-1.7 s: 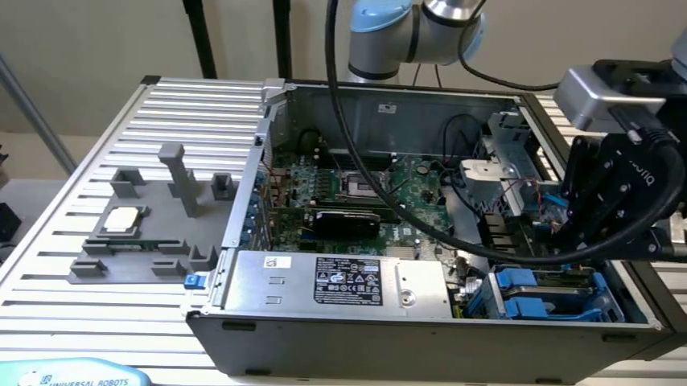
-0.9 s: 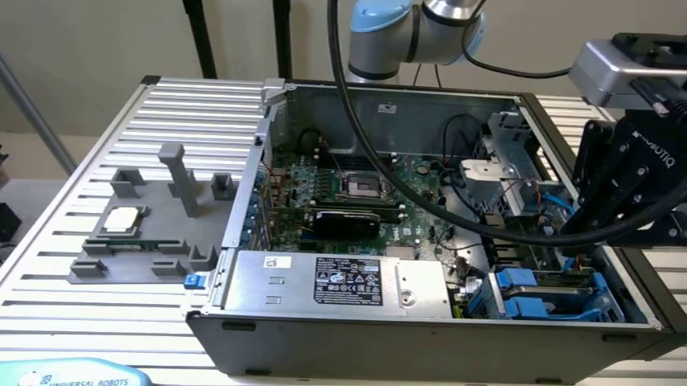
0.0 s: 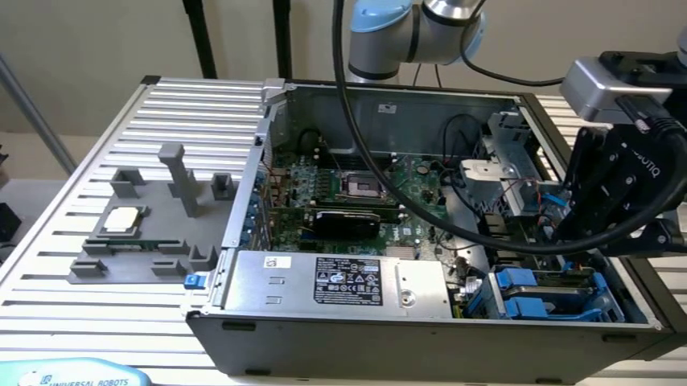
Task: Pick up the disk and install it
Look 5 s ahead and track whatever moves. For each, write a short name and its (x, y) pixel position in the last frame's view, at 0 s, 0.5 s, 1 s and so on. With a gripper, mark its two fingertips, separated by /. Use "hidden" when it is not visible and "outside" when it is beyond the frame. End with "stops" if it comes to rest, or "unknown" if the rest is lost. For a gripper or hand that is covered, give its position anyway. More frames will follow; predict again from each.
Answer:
gripper: (567, 241)/(576, 258) (564, 238)/(574, 258) (562, 239)/(572, 259) (562, 244)/(568, 256) (562, 248)/(565, 254) (556, 249)/(559, 255) (550, 252)/(553, 257) (550, 256)/(553, 262) (552, 258)/(554, 264) (553, 261)/(555, 267) (553, 265)/(556, 271)

